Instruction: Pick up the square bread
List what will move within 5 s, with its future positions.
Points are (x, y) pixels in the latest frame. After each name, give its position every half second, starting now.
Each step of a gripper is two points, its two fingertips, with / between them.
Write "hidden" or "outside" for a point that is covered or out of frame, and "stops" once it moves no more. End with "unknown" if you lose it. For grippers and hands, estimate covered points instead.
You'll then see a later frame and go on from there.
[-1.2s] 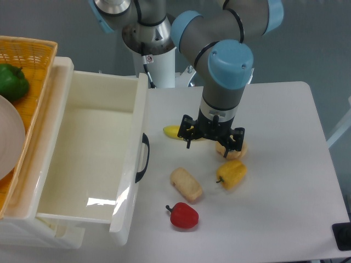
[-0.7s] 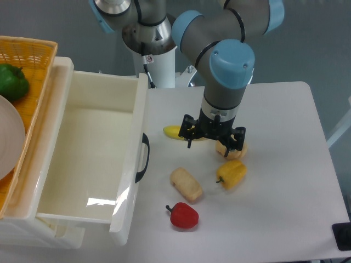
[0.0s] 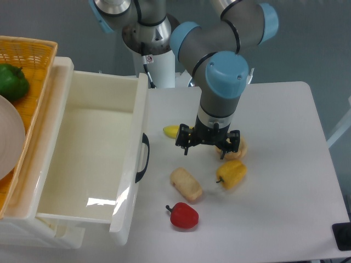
rectangular tan bread: (186, 184) (186, 184) (186, 184) (186, 184) (186, 184) (186, 184) (186, 184) (187, 184) (192, 182) (203, 166) (216, 148)
gripper: (219, 156)/(186, 152) (210, 164)/(179, 167) (204, 169)/(176, 176) (203, 176)/(175, 186) (203, 182)/(176, 192) (202, 182)/(175, 192) (196, 186)/(179, 191) (193, 188)/(189, 189) (196, 184)/(190, 185) (206, 169)/(200, 168) (216, 152)/(211, 150)

